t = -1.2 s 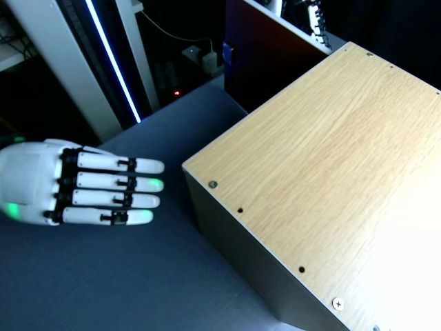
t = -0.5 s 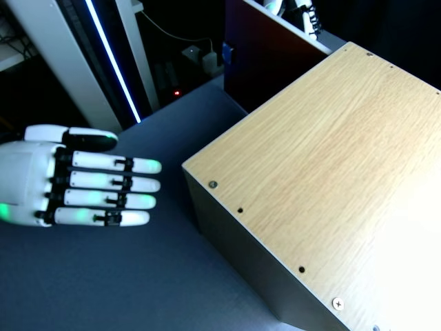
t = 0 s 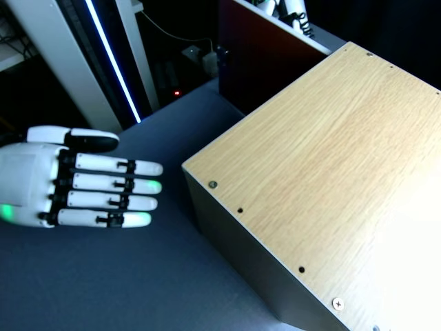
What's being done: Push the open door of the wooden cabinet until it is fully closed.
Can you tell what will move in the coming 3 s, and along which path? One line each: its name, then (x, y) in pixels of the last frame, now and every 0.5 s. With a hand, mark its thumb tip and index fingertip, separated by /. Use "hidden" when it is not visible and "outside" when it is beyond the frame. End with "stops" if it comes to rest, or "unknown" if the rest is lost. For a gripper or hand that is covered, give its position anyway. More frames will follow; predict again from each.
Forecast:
reddish-brown cabinet door: (267, 75) (258, 83) (249, 93) (242, 102) hidden hidden hidden
right robot hand: (262, 18)/(303, 46) (255, 28)/(292, 55) (246, 36)/(284, 65) (238, 45)/(276, 75) (239, 54)/(273, 87) (239, 63)/(269, 98) (239, 70)/(266, 108)

